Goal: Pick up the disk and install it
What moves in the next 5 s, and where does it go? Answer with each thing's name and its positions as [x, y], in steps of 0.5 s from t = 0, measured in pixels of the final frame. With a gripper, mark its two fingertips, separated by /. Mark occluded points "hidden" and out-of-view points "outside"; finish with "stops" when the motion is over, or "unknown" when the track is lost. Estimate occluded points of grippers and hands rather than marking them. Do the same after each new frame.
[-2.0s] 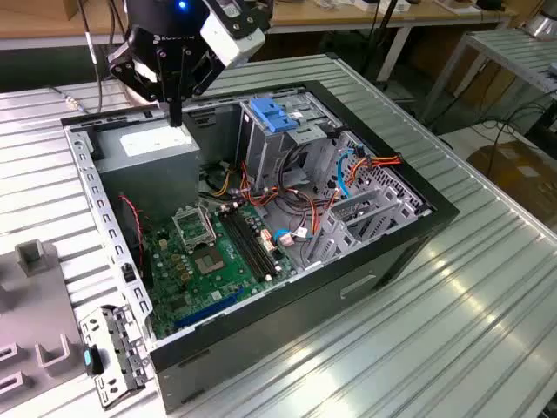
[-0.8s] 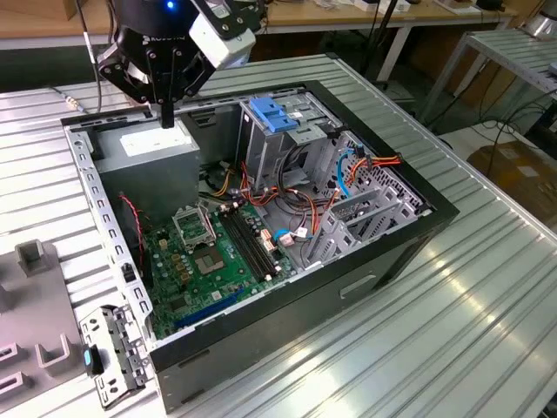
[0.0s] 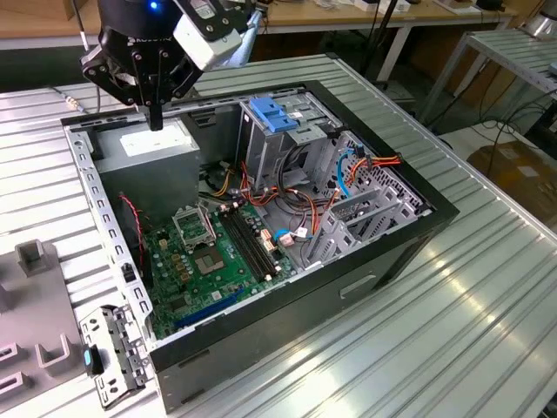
gripper: [158, 128]/[158, 128] [154, 129]/[154, 129] [151, 129]/[150, 129] [147, 130]/[147, 130] [145, 131]/[144, 131] [142, 131]/[141, 131] [139, 132]/[139, 132] [137, 133]/[136, 133] [133, 133]/[132, 133] [131, 134]/[130, 134] [128, 135]/[128, 135]

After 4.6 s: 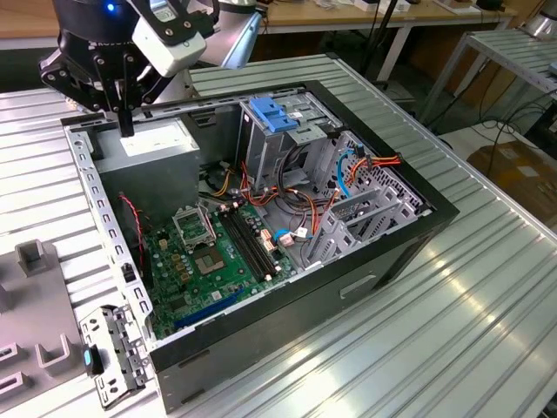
gripper: [130, 134]/[129, 134] [128, 135]/[127, 135] [125, 135]/[125, 135] [123, 136]/[122, 136] [120, 137]/[120, 137] [117, 137]/[116, 138] [113, 138]/[112, 138] [110, 139]/[110, 139] [108, 140]/[107, 140] [105, 140]/[104, 140] [101, 141]/[100, 142]

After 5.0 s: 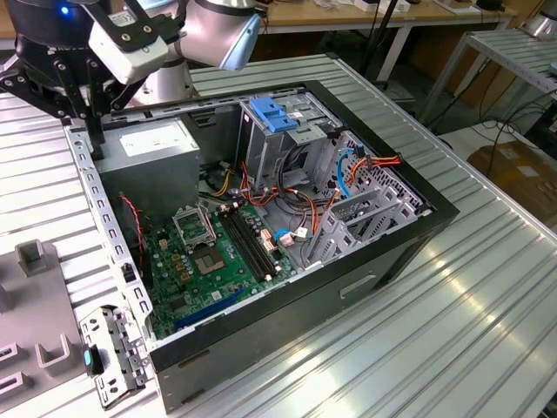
gripper: [101, 141]/[100, 142] [93, 143]/[92, 143] [87, 145]/[87, 145] [83, 146]/[82, 146] [77, 147]/[76, 147] [72, 149]/[71, 149] [66, 150]/[65, 150] [59, 152]/[59, 152] [55, 153]/[54, 153] [50, 154]/[49, 154] [44, 156]/[43, 156]

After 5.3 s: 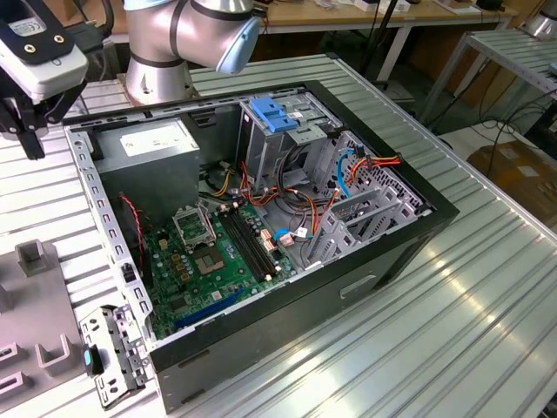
gripper: [40, 157]/[39, 157] [34, 158]/[34, 158] [29, 159]/[28, 160] [22, 161]/[21, 161] [15, 163]/[14, 163] [8, 165]/[7, 165] outside outside outside outside outside

